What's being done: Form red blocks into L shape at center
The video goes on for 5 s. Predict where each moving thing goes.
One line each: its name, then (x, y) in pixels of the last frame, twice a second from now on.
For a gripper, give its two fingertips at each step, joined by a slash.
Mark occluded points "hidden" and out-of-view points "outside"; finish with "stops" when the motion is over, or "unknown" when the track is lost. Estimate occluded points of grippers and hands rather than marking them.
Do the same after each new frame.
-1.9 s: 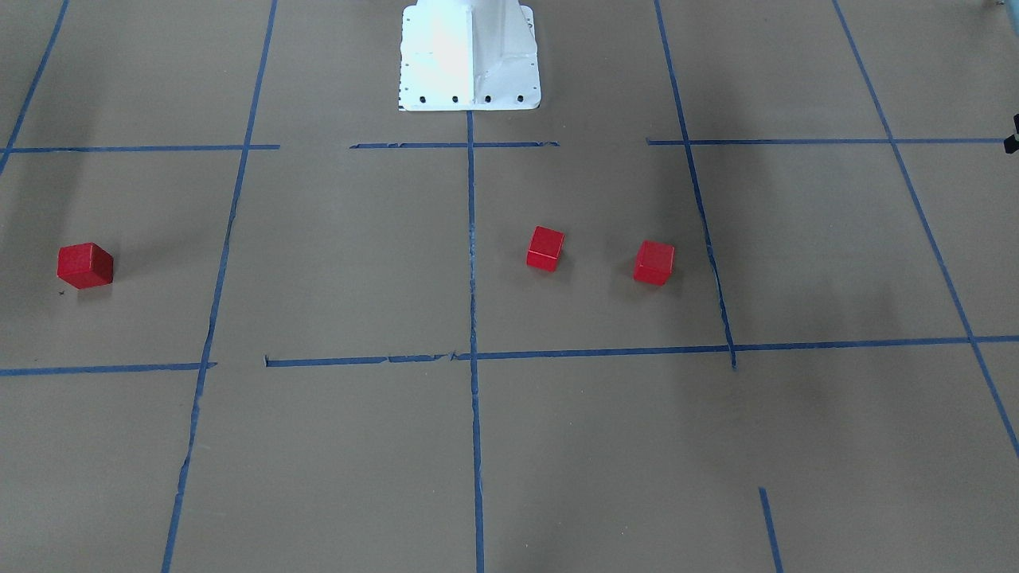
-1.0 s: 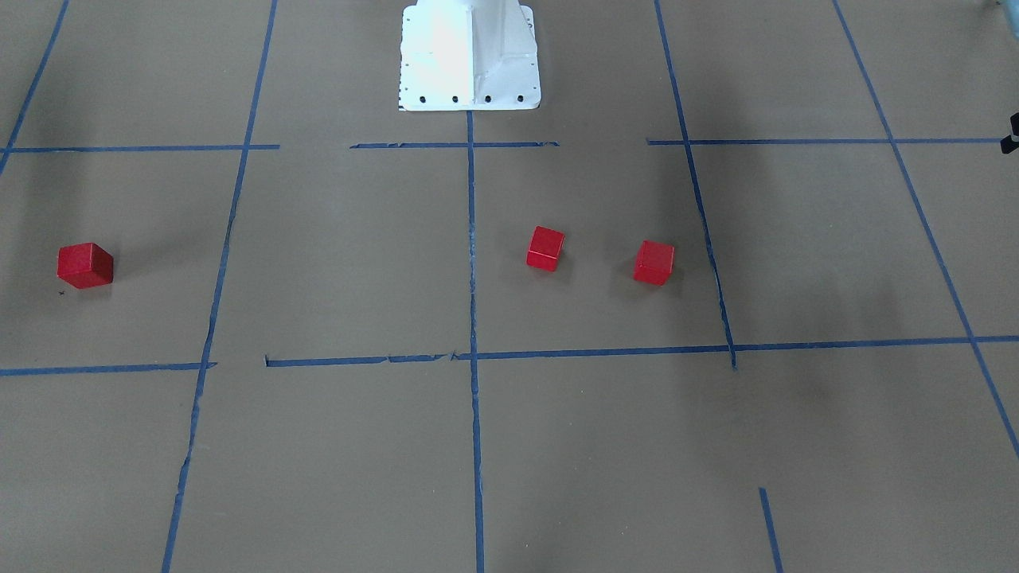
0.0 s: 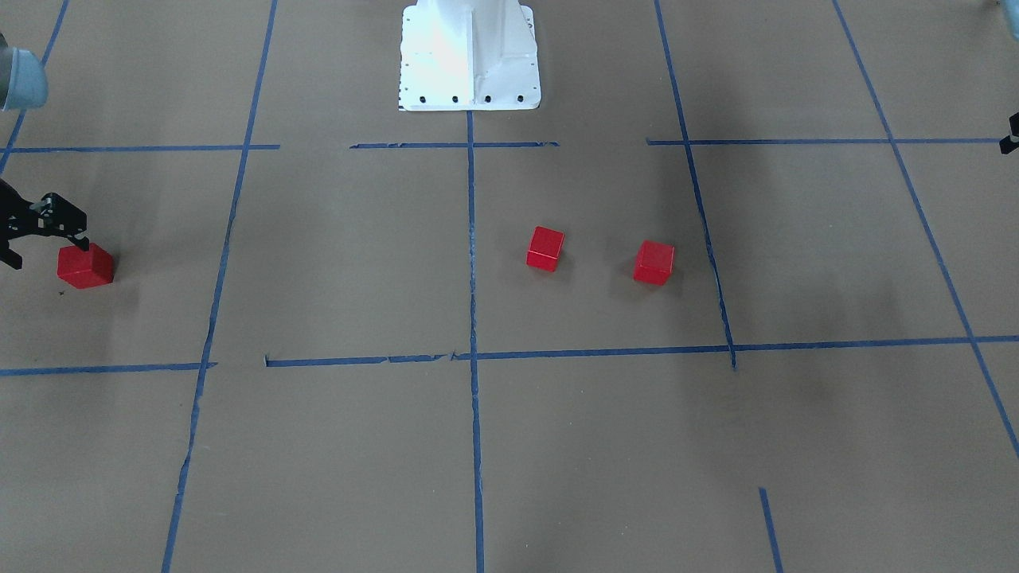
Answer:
red block: (86, 264) (86, 264) (86, 264) (146, 259) (244, 250) (342, 241) (415, 235) (464, 231) stops
robot's right gripper: (83, 249)/(21, 265) (102, 256)/(41, 271) (117, 267)/(59, 280) (115, 272)/(80, 281) (165, 268)/(130, 277) (335, 256)/(301, 261) (461, 248)/(429, 248) (493, 246)/(461, 244) stops

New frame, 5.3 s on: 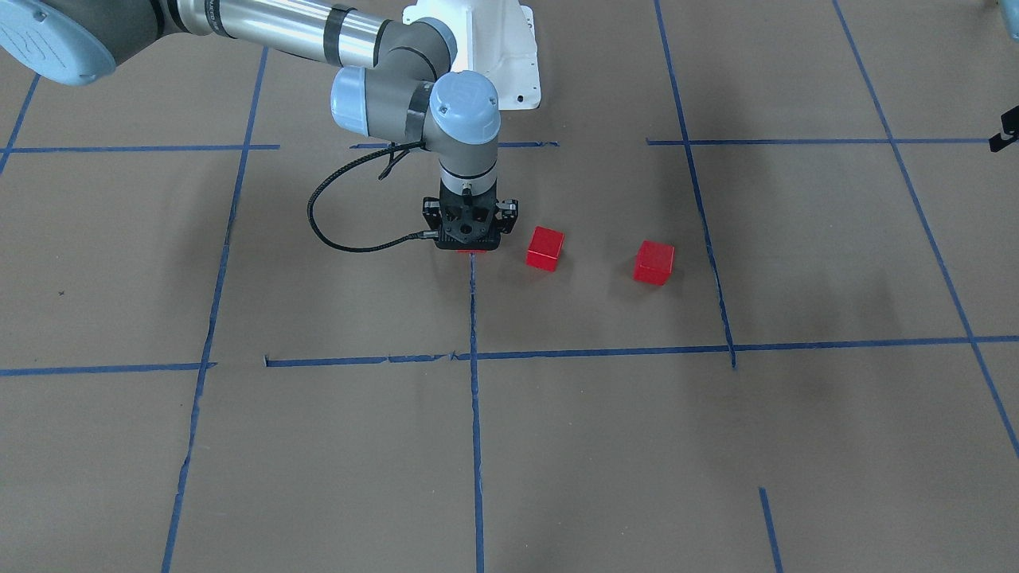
robot's left gripper: outside/(996, 145) outside/(996, 145) outside/(996, 146) outside/(992, 163) outside/(990, 188) (980, 223)/(915, 200) (818, 230)/(759, 204) (678, 225)/(620, 207) (601, 233)/(546, 222) (580, 253)/(526, 243) (572, 260)/(521, 252)
robot's right gripper: (493, 247)/(457, 246) (504, 243)/(450, 243) (491, 237)/(430, 240) (385, 284)/(316, 291) (154, 304)/(74, 326) outside outside outside stops

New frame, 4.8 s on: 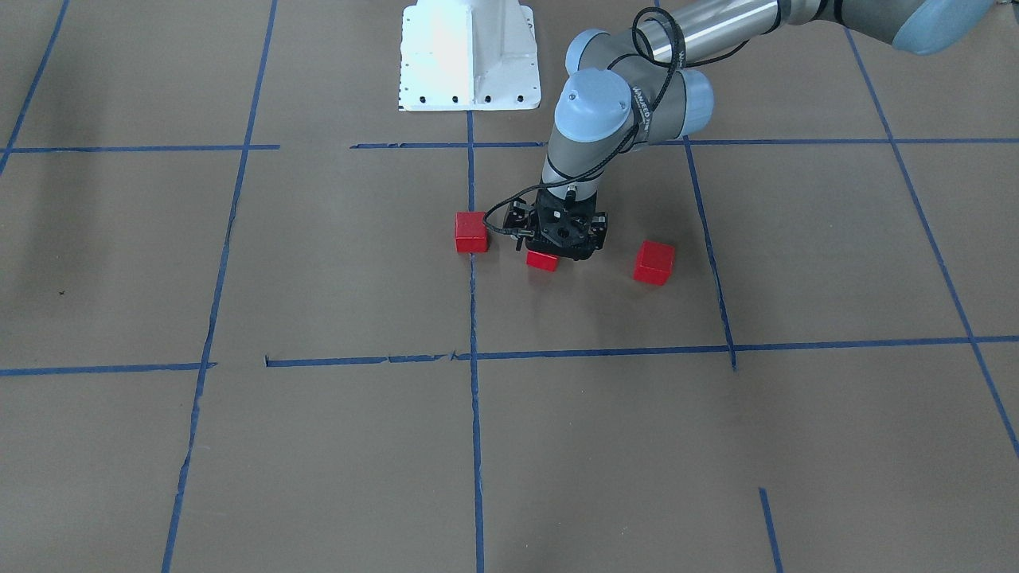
red block: (545, 248) (545, 249) (545, 250) (535, 255) (498, 268) (478, 270) (474, 266) (472, 263) stops
robot's left gripper: (574, 258)/(522, 248) (568, 260)/(523, 253) (564, 259)/(526, 253) (555, 261)/(524, 258) (505, 279)/(473, 281) (492, 274)/(461, 277) (490, 269)/(458, 271) stops

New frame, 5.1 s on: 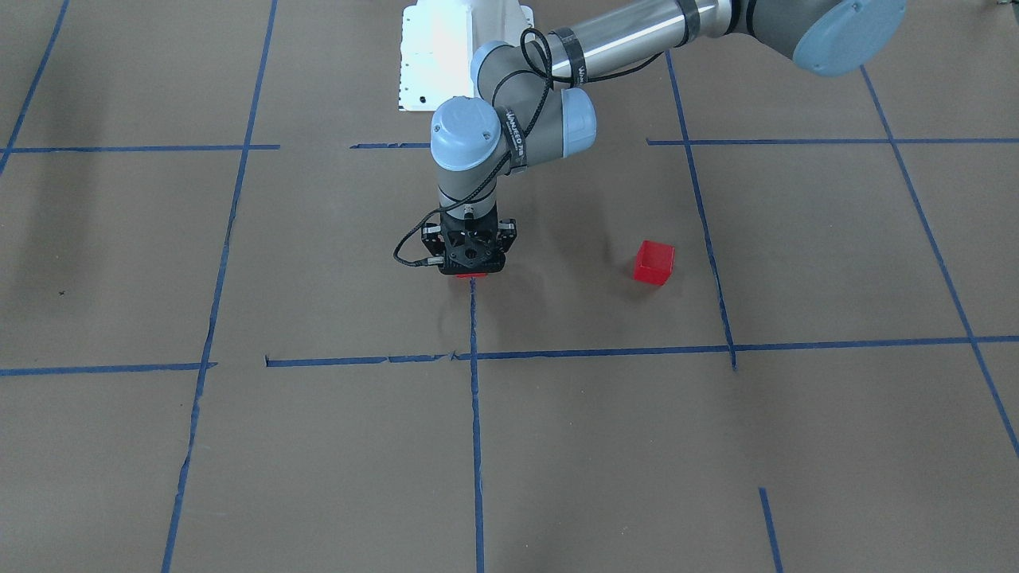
robot's left gripper: (486, 262)/(455, 264) (486, 262)/(455, 264) (487, 262)/(453, 264) (490, 263)/(453, 265) (500, 263)/(445, 264) (568, 260)/(510, 252) (655, 272)/(598, 258) (686, 276)/(631, 263) (687, 274)/(632, 264) (684, 273)/(630, 264) (671, 268)/(624, 260)

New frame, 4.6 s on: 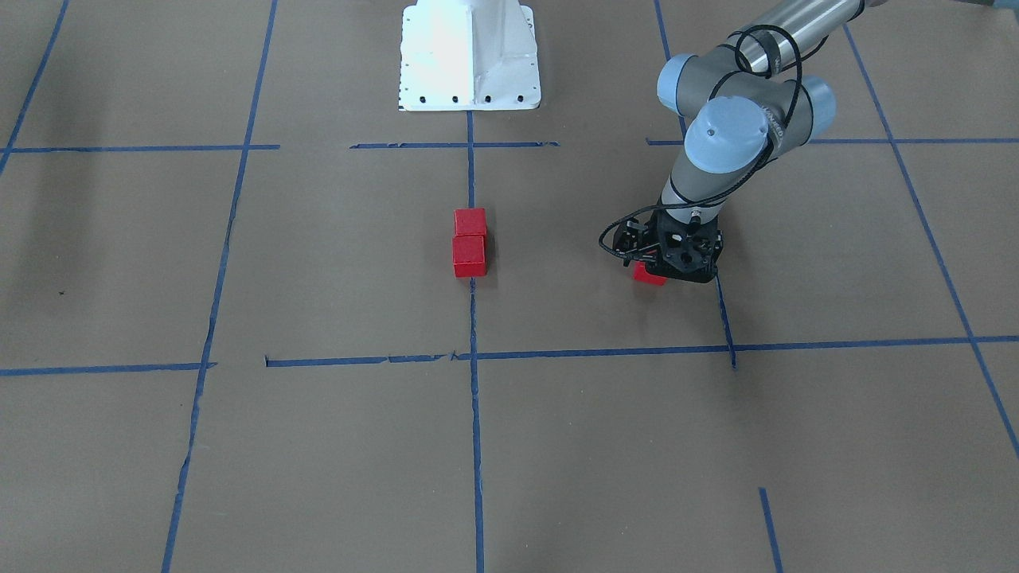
red block: (653, 263) (643, 264) (629, 262) (604, 253) (578, 244) (553, 243) (528, 247) (507, 251) stops
robot's left gripper: (682, 272)/(629, 264) (668, 268)/(624, 260) (644, 270)/(613, 266) (612, 257)/(580, 261) (589, 237)/(567, 257) (552, 231)/(548, 260) (525, 240)/(525, 269) (506, 243)/(505, 271) stops

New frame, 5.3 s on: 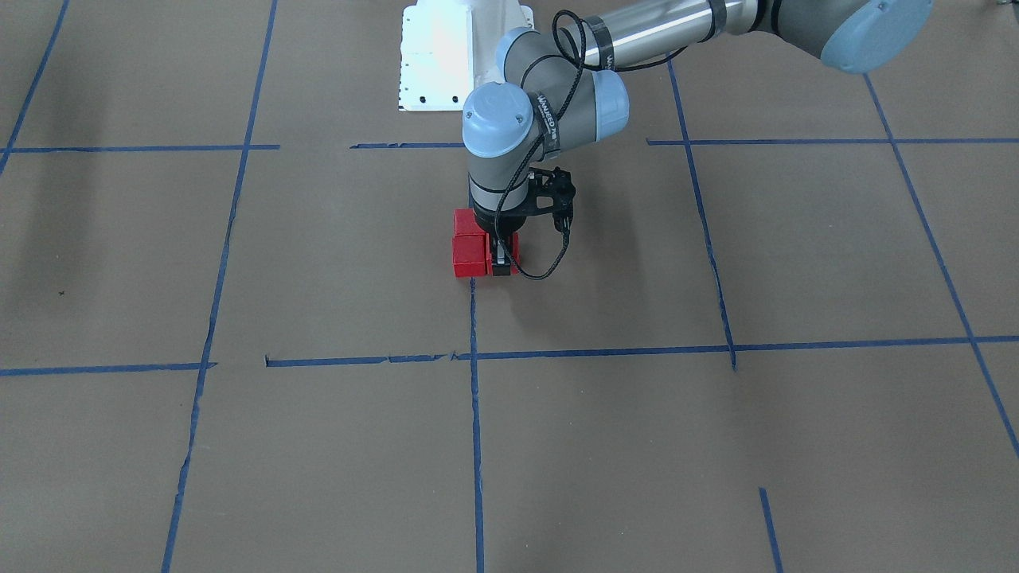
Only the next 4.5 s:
robot's left gripper: (503, 246)/(503, 274) (502, 246)/(503, 274) (502, 247)/(503, 275) (502, 246)/(502, 279) (504, 239)/(502, 285) (515, 211)/(506, 259) (583, 167)/(552, 206) (688, 175)/(636, 193) (829, 194)/(766, 193) (1007, 185)/(939, 175)

